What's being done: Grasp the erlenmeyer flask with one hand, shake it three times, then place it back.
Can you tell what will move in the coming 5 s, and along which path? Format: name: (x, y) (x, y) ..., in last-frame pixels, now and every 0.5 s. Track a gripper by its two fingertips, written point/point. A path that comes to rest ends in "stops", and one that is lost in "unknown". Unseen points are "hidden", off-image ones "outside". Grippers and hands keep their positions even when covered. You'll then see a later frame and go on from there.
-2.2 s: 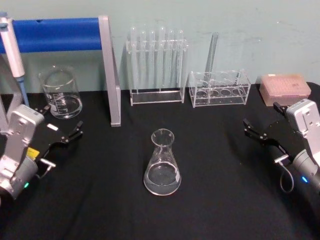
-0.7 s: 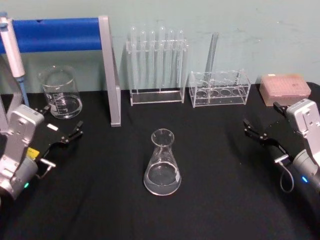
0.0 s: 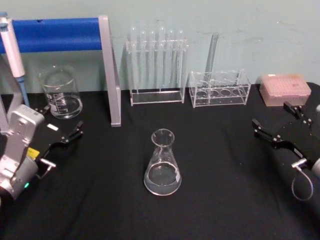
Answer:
robot's right gripper: (258, 122)/(288, 106) (241, 140)/(267, 119) (213, 159)/(233, 132) (188, 171)/(205, 144) (169, 166)/(185, 140) (158, 161)/(174, 136) (153, 159)/(169, 134) (153, 158)/(169, 134) (153, 158)/(169, 134) (155, 154)/(166, 137) (157, 151)/(165, 140)

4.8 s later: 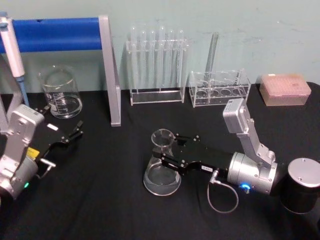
glass erlenmeyer flask: (162, 166) (162, 166) (174, 149) (187, 129) (228, 110) (245, 106) (197, 119) (188, 121) (191, 119) (191, 121) (191, 123)
robot's right gripper: (157, 151)/(165, 140) (157, 151)/(165, 140) (157, 145)/(165, 134) (177, 115)/(188, 106) (234, 89)/(248, 84) (253, 87)/(268, 84) (206, 95)/(219, 89) (149, 117)/(160, 107) (190, 100)/(203, 92) (261, 93)/(277, 88) (236, 94)/(251, 88)

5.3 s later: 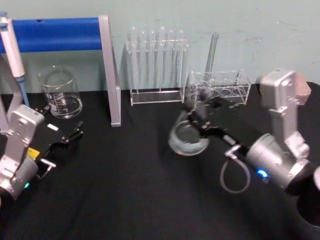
glass erlenmeyer flask: (191, 124) (168, 129) (210, 116) (240, 108) (241, 108) (228, 110) (214, 112) (230, 108) (248, 108) (204, 117) (178, 124)
robot's right gripper: (191, 105)/(204, 97) (154, 117)/(166, 107) (208, 96)/(221, 89) (265, 89)/(281, 85) (236, 91)/(250, 85) (165, 110)/(177, 100) (171, 106)/(183, 97) (234, 88)/(248, 83) (259, 89)/(274, 85) (206, 97)/(220, 90) (174, 107)/(186, 98)

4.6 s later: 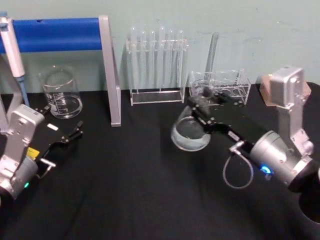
glass erlenmeyer flask: (193, 119) (174, 125) (173, 135) (171, 144) (170, 154) (168, 158) (166, 160) stops
robot's right gripper: (194, 100)/(207, 93) (173, 107)/(185, 98) (171, 113)/(183, 104) (168, 127)/(178, 118) (166, 138)/(176, 128) (163, 143)/(172, 133) (161, 144)/(170, 134) (160, 146)/(168, 135) stops

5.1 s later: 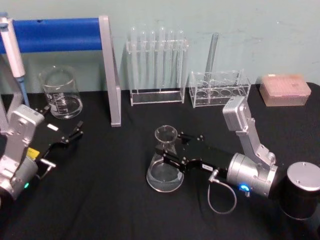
robot's right gripper: (160, 147)/(169, 137) (156, 153)/(174, 132) (156, 153)/(175, 131) (158, 158)/(177, 135) (180, 166)/(199, 143) (213, 151)/(237, 134) (215, 124)/(243, 113) (207, 122)/(234, 113) (205, 127)/(231, 118) stops

